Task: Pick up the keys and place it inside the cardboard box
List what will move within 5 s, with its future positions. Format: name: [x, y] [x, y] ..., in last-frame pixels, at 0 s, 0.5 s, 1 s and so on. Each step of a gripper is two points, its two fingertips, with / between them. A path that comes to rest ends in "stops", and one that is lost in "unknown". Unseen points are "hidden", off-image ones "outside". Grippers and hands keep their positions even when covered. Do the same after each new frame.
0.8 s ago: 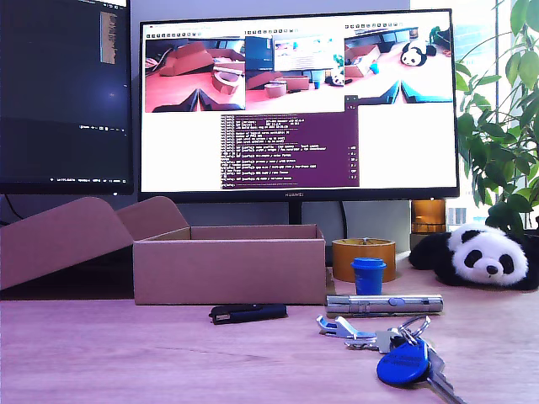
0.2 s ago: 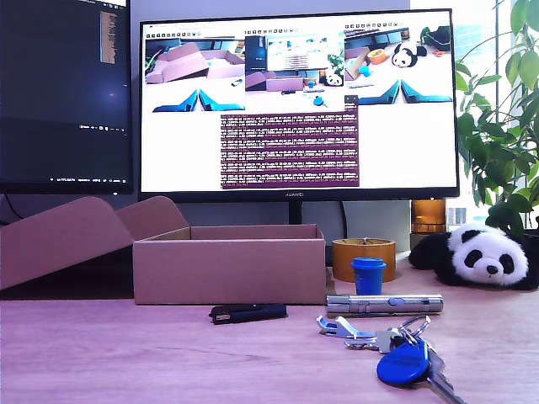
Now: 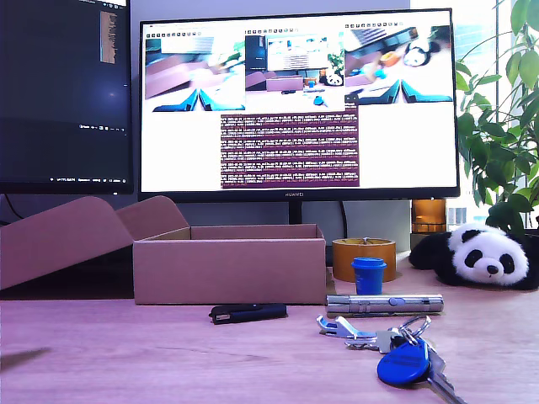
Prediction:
bunch of keys with blue fob: [399, 355] [399, 355] [399, 355] [399, 355] [398, 355] [394, 354] [389, 353] [295, 200] [255, 179] hidden hidden
right black gripper: outside outside outside [420, 268]/[460, 284] [395, 302]/[434, 319] [389, 307]/[413, 317] [383, 311]/[392, 314] [297, 161]/[302, 162] [265, 151]/[279, 153] [262, 199]/[269, 201] [287, 210]/[291, 212]

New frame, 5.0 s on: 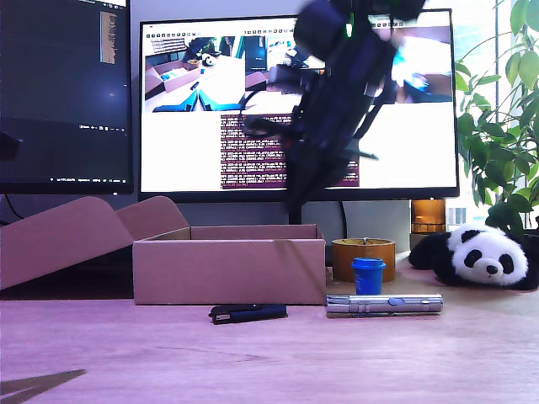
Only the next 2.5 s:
right black gripper: [287, 210]/[291, 212] [324, 109]/[328, 109] outside outside outside outside

